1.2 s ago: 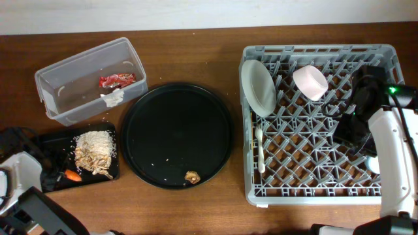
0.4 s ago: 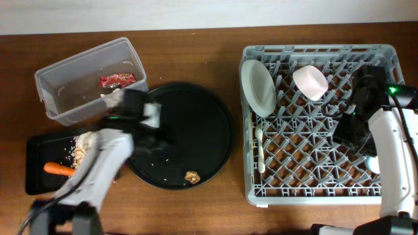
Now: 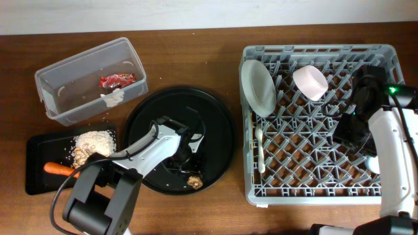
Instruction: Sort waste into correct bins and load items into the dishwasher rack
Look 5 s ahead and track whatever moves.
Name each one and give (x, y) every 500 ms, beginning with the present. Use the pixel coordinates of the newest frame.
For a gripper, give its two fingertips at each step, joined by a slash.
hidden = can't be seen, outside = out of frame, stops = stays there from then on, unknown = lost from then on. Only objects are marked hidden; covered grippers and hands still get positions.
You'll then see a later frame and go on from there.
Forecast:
brown food scrap: (195, 182) (189, 184) hidden hidden (53, 185) hidden (53, 185) stops
robot's left gripper: (188, 176)/(204, 178) (177, 181)/(197, 182) (186, 189)/(193, 189) (112, 144)/(117, 142) (61, 174)/(70, 164) (111, 131)/(133, 124) (100, 158)/(138, 155) (96, 161)/(135, 159) (97, 161)/(136, 159) (97, 163)/(136, 161) (109, 149)/(144, 149)
robot's right gripper: (344, 144)/(364, 152) (343, 144)/(363, 152) (343, 144)/(363, 152) (343, 143)/(363, 151) (343, 143)/(363, 151) (299, 118)/(329, 124) (308, 144)/(345, 147) (312, 153)/(350, 156) (295, 142)/(329, 141) stops

